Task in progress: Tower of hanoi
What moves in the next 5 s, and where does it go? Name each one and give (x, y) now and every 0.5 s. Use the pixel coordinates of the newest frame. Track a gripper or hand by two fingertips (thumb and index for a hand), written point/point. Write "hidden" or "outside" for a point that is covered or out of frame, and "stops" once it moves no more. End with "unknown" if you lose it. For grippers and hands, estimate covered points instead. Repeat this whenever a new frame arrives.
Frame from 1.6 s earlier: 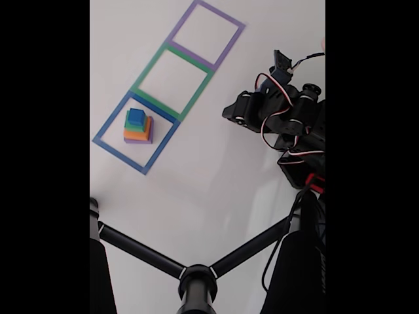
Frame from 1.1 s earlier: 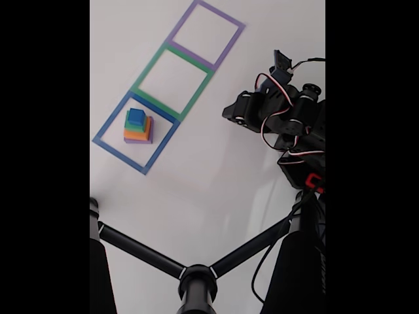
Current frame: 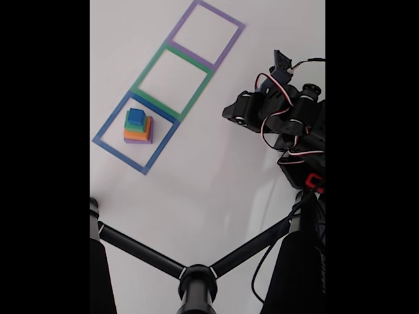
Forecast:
human hand: outside outside outside outside outside outside (144, 40)/(111, 97) (153, 91)/(137, 150) (149, 103)/(141, 151) (147, 109)/(141, 150) (147, 111)/(142, 148)

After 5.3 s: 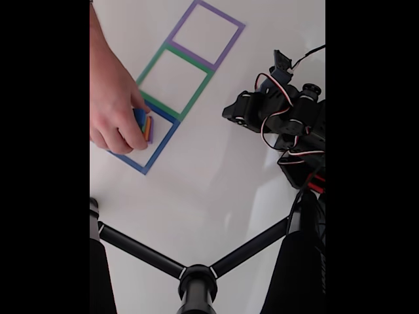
small blue cube: (137, 118) (137, 118) (137, 118) (139, 119) (197, 24) (203, 17) (209, 9) (210, 8) (208, 9) (206, 10) (204, 11)
green square block: (136, 122) (136, 122) (136, 122) (137, 123) (196, 31) (201, 24) (207, 17) (208, 16) (206, 16) (206, 18) (204, 19)
orange square block: (137, 128) (137, 128) (137, 128) (138, 128) (196, 38) (201, 32) (206, 27) stops
purple square block: (139, 130) (139, 130) (139, 130) (139, 131) (196, 43) (200, 38) (205, 33) stops
human hand: (148, 111)/(143, 147) (143, 112)/(141, 147) (141, 113)/(140, 146) (143, 113)/(138, 147) (198, 16)/(194, 56) (204, 10)/(197, 45) (209, 5)/(200, 35) (211, 4)/(204, 34) (218, 3)/(206, 29) (203, 3)/(196, 31) (199, 2)/(190, 40)

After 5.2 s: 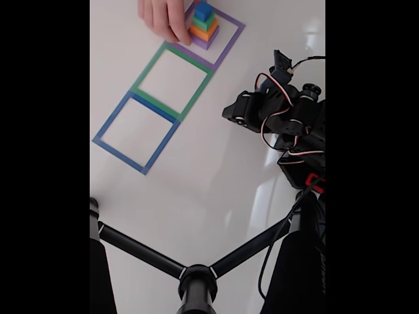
black robot gripper: (223, 116)/(225, 111) (223, 116)/(225, 111) (223, 116)/(225, 111) (223, 116)/(225, 111) (223, 116)/(225, 111) (223, 116)/(225, 111) (223, 116)/(225, 111) (219, 109)/(221, 104) (199, 85)/(201, 81) (190, 59)/(192, 55) (201, 43)/(203, 38)

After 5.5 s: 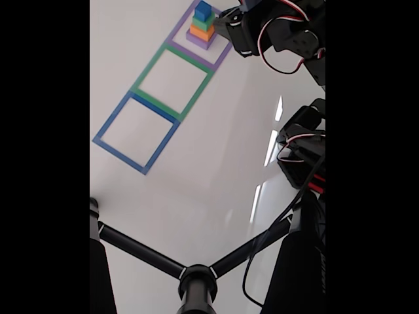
black robot gripper: (213, 25)/(215, 20) (212, 21)/(221, 11) (211, 18)/(226, 2) (210, 12)/(236, 0) (200, 15)/(229, 0) (191, 19)/(222, 0) (186, 26)/(216, 6) (182, 27)/(211, 6) (185, 22)/(208, 6) (191, 18)/(207, 7) (194, 15)/(209, 4)

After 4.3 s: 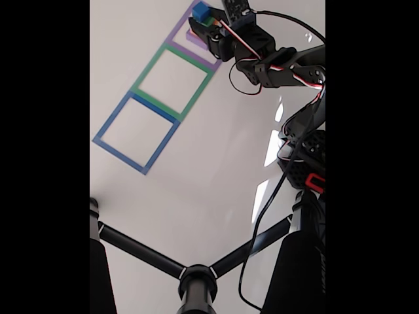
small blue cube: (201, 12) (202, 8) (204, 4) (213, 4) (237, 19) (240, 31) (219, 43) (196, 60) (189, 71) (187, 76) (185, 80)
black robot gripper: (190, 19)/(206, 8) (193, 16)/(208, 5) (196, 13)/(209, 2) (206, 14)/(219, 2) (229, 32)/(244, 16) (233, 45)/(248, 28) (213, 55)/(228, 39) (190, 70)/(203, 55) (183, 79)/(195, 66) (181, 83)/(193, 71) (179, 87)/(191, 75)

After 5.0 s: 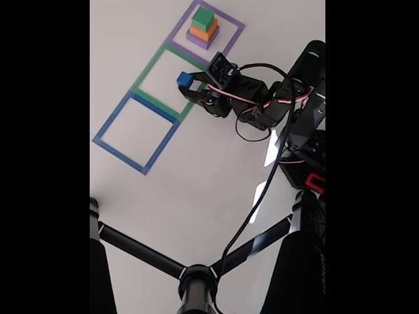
small blue cube: (185, 80) (179, 78) (177, 80) stops
black robot gripper: (179, 87)/(191, 75) (174, 86)/(185, 73) (171, 86)/(183, 75) (166, 86)/(181, 66) (165, 80)/(184, 56) (204, 65)/(220, 44) (247, 43)/(265, 15) (242, 34)/(267, 0) (213, 34)/(244, 0) (205, 36)/(239, 3) (195, 37)/(230, 7)

